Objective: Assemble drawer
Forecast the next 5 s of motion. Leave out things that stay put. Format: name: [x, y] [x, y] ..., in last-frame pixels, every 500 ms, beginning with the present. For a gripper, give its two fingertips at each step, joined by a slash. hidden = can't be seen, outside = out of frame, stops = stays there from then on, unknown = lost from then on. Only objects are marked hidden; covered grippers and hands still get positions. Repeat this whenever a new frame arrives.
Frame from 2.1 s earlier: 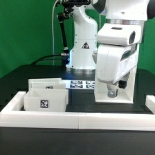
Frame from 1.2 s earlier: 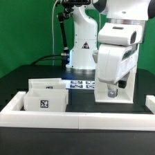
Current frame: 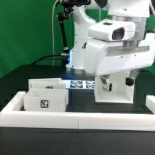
white drawer housing: [115, 81] [115, 81] [115, 81] [115, 81] [115, 81] [115, 81] [115, 81] [115, 81] [114, 81] [113, 82] [114, 86]
gripper: [110, 90]/[128, 85] [110, 88]/[133, 86] [114, 66]/[137, 66] [117, 57]/[139, 56] [113, 55]/[135, 56] [118, 57]/[139, 57] [120, 65]/[141, 65] [128, 67]/[135, 67] [131, 67]/[132, 67] [130, 68]/[131, 68] [132, 72]/[133, 72]

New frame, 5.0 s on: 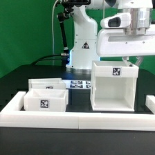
white drawer housing: [114, 86] [124, 91] [124, 91] [124, 89] [124, 89] [128, 89] [133, 90] [137, 92] [138, 93] stops
gripper: [132, 72]/[133, 72] [143, 76]/[144, 76] [144, 77]/[145, 77] [145, 77]/[147, 77] [146, 76]/[147, 76] [143, 76]/[144, 76] [145, 80]/[146, 80] [149, 82]/[150, 83] [149, 82]/[154, 84] [145, 72]/outside [138, 58]/outside

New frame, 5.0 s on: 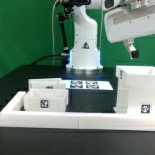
gripper: [138, 58]/outside [121, 57]/[150, 53] [110, 58]/[139, 52] [65, 63]/[92, 60] [65, 64]/[92, 61] [55, 80]/[80, 79] [55, 82]/[80, 81] [52, 98]/[76, 98] [53, 104]/[76, 104] [61, 104]/[67, 104] [63, 104]/[65, 104]

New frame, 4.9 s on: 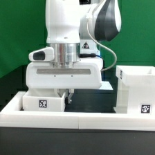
white drawer with knob: [45, 101] [50, 98] [58, 95] [67, 97] [70, 98] [82, 100] [91, 101] [97, 103] [99, 104] [103, 105] [108, 106]
gripper: [63, 104]/[65, 104] [70, 98]/[71, 98] [70, 96]/[71, 95] [75, 96]/[76, 96] [73, 96]/[74, 96] [78, 97]/[78, 96] [85, 97]/[85, 97] [89, 100]/[89, 99] [91, 102]/[91, 101] [92, 103]/[92, 102] [96, 104]/[96, 104]

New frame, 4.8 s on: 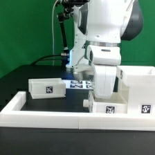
white drawer with knob: [108, 106] [109, 106] [111, 107] [111, 107] [109, 107] [109, 107] [109, 107] [109, 107] [109, 107] [109, 107] [113, 107]
gripper: [97, 104]/[97, 103] [97, 104]/[97, 104] [101, 105]/[101, 104] [100, 105]/[100, 105] [101, 107]/[100, 102] [101, 99]/[100, 93] [88, 97]/[87, 90] [77, 102]/[77, 94] [81, 108]/[79, 98] [85, 109]/[83, 99] [92, 110]/[90, 102]

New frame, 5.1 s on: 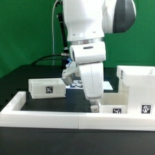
white drawer with knob: [115, 108] [127, 108] [135, 107] stops
gripper: [94, 110]/[92, 102] [110, 110]/[105, 102] [117, 111]/[113, 102] [95, 109]/[94, 100] [74, 93]/[79, 88] [61, 79]/[67, 76] [59, 80]/[70, 77] [53, 75]/[72, 73] [48, 75]/[67, 74] [49, 76]/[68, 75] [50, 86]/[68, 84]

